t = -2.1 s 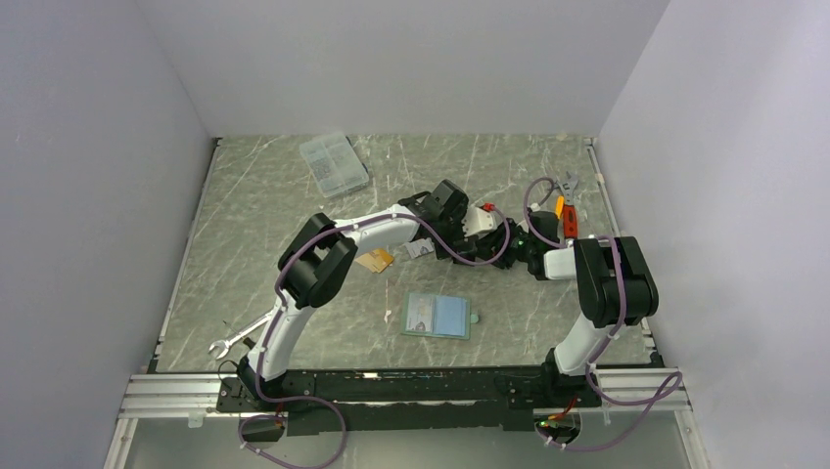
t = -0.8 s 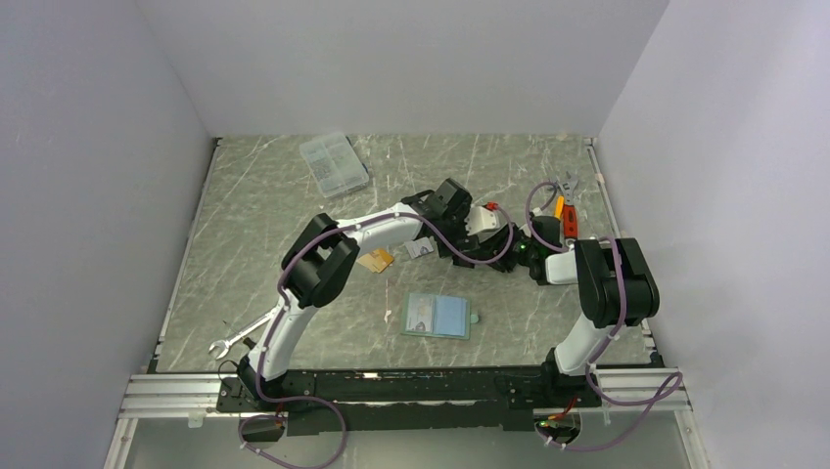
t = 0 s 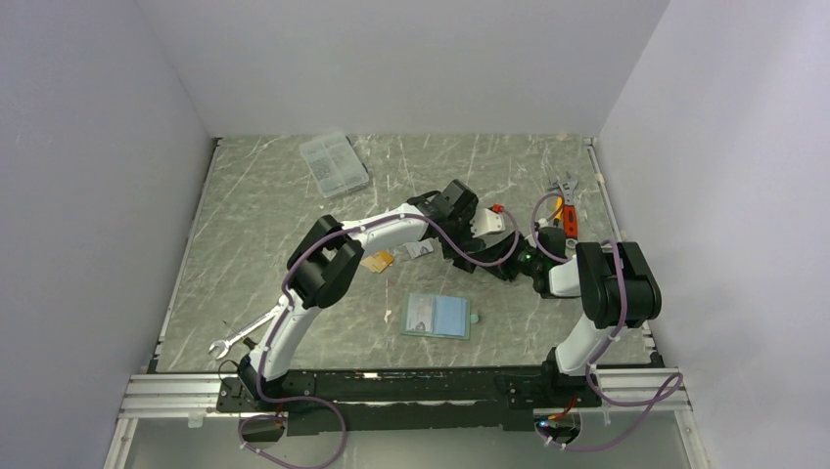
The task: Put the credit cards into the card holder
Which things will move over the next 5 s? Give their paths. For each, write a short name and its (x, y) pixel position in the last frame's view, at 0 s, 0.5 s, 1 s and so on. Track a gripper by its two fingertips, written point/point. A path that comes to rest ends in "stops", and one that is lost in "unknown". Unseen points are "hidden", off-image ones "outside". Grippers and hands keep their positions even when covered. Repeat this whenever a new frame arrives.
robot's left gripper: (456, 225)/(461, 254) (466, 236)/(471, 264) (470, 242)/(475, 270) (449, 226)/(456, 255) (451, 249)/(454, 279) (451, 243)/(455, 271) (451, 247)/(456, 276) (454, 244)/(458, 273) (455, 244)/(457, 272) stops

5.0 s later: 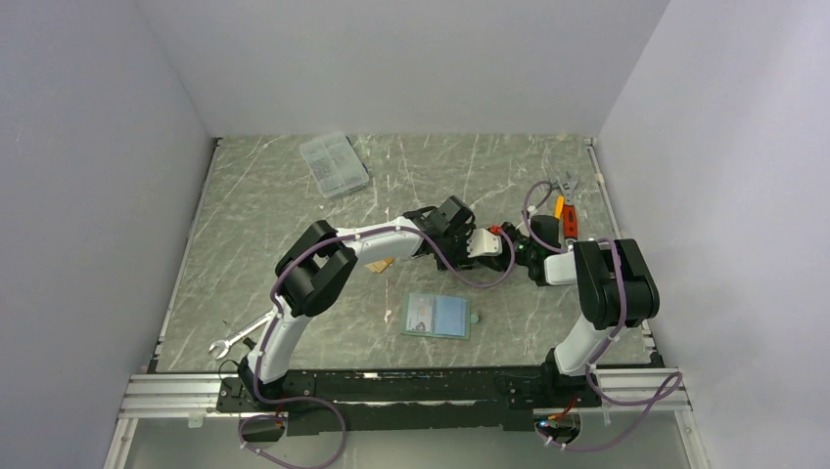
black credit card: (468, 255) (468, 254) (469, 254) (469, 254) (461, 243) (453, 239) (443, 242) (440, 238) (436, 237) stops
robot's left gripper: (454, 248)/(456, 266) (455, 248)/(456, 265) (455, 248)/(456, 265) (453, 246)/(454, 264) (427, 211)/(439, 241) (417, 236)/(426, 247) (426, 232)/(426, 240) (431, 239)/(431, 245) stops
robot's right gripper: (468, 249)/(472, 254) (475, 238)/(480, 244) (471, 239)/(475, 244) (469, 245)/(469, 246) (471, 229)/(471, 229) (463, 232)/(463, 232) (450, 235)/(450, 235) (446, 231)/(446, 231) (441, 226)/(441, 226) (432, 230)/(432, 230) (434, 224)/(434, 224)

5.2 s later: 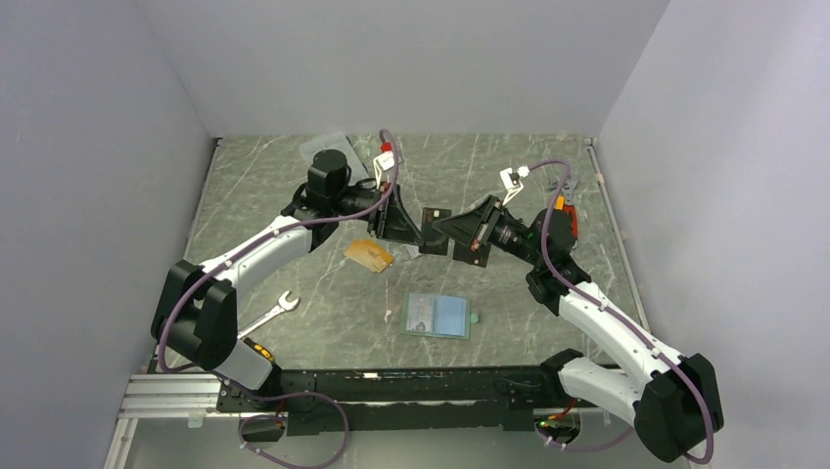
black credit card: (434, 232) (428, 232) (423, 237) (434, 249) (456, 278) (467, 327) stops
robot's left gripper: (424, 242)/(424, 243) (422, 241)/(422, 242) (422, 243)/(422, 243) (422, 247)/(421, 249) (419, 261)/(424, 271) (411, 296)/(412, 306) stops
robot's right gripper: (434, 222)/(434, 222) (425, 224)/(426, 224) (421, 229)/(422, 228) (436, 229)/(436, 229) (454, 280)/(455, 280) (466, 322)/(466, 322) stops

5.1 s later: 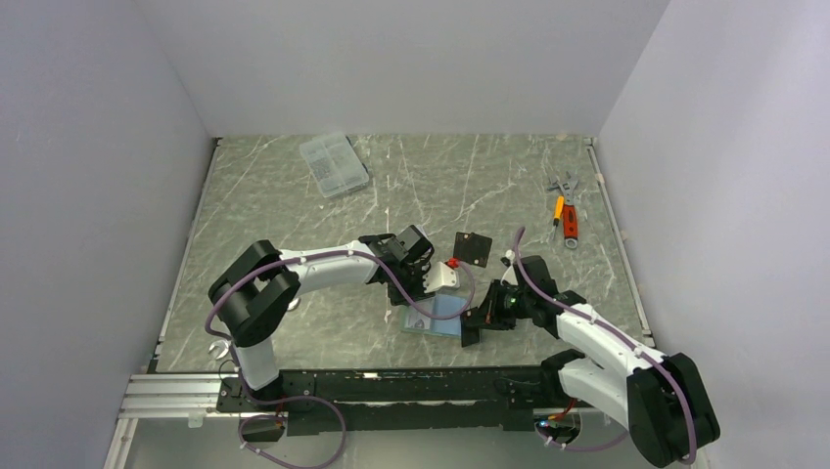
black credit card: (471, 328) (467, 327) (463, 322) (458, 317) (462, 315) (454, 309) (442, 302) (441, 306) hidden (438, 300) (437, 307)
robot's left gripper: (410, 296)/(410, 304) (409, 296)/(410, 304) (410, 294)/(411, 302) (408, 295)/(408, 303) (406, 288)/(406, 295) (405, 285)/(405, 293) (398, 300)/(397, 308) (407, 306)/(406, 313) (404, 307)/(404, 312) (402, 309)/(402, 312) (395, 309)/(395, 314)
robot's right gripper: (469, 322)/(470, 322) (466, 322)/(466, 322) (461, 318)/(462, 319) (456, 311)/(457, 312) (461, 310)/(461, 310) (462, 283)/(463, 283) (441, 295)/(441, 295) (441, 300)/(442, 300) (436, 290)/(436, 290) (441, 296)/(441, 296) (431, 301)/(431, 301)

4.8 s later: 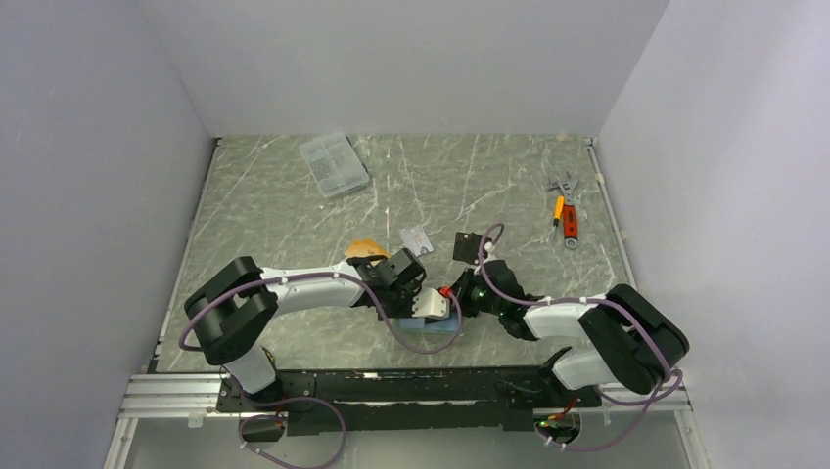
robot's left gripper: (399, 310)/(399, 314) (391, 309)/(390, 313) (391, 310)/(391, 312) (395, 317)/(394, 319) (387, 315)/(387, 317) (392, 315)/(392, 315) (391, 315)/(391, 315) (391, 316)/(391, 316) (391, 315)/(391, 315) (396, 309)/(396, 309) (372, 273)/(372, 273)
robot's right gripper: (434, 300)/(435, 300) (434, 301)/(434, 301) (436, 300)/(436, 300) (427, 294)/(427, 295) (431, 300)/(431, 300) (429, 303)/(429, 303) (426, 306)/(427, 306) (422, 306)/(422, 306) (423, 304)/(434, 308) (421, 304)/(434, 308) (411, 305)/(431, 309)

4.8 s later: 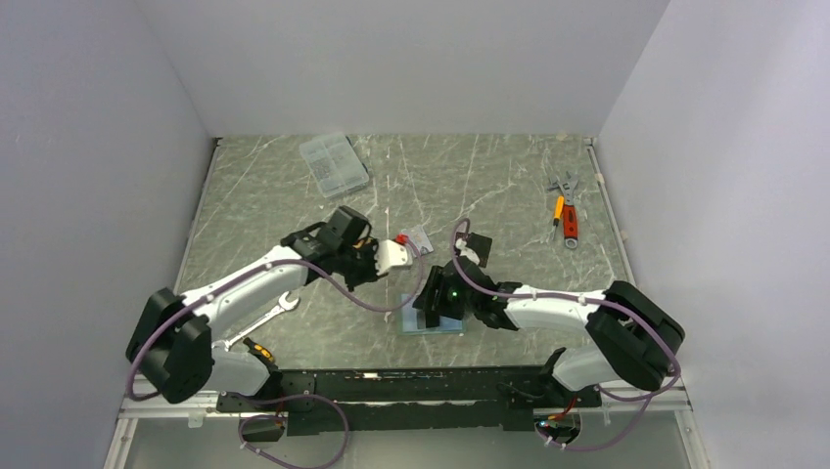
black credit card: (432, 314) (432, 315) (429, 319) (429, 322) (429, 324) (421, 325) (413, 326) (413, 326) hidden hidden hidden
robot's left gripper: (377, 280)/(377, 280) (370, 277)/(370, 277) (366, 276)/(366, 276) (364, 278)/(364, 278) (364, 278)/(364, 278) (363, 279)/(363, 279) (361, 283)/(361, 283) stops
robot's right gripper: (415, 304)/(433, 309) (409, 307)/(434, 311) (405, 312)/(434, 313) (405, 317)/(436, 315) (410, 318)/(438, 317) (396, 325)/(425, 321) (403, 323)/(426, 319) (395, 326)/(425, 320) (392, 329)/(418, 323) stops

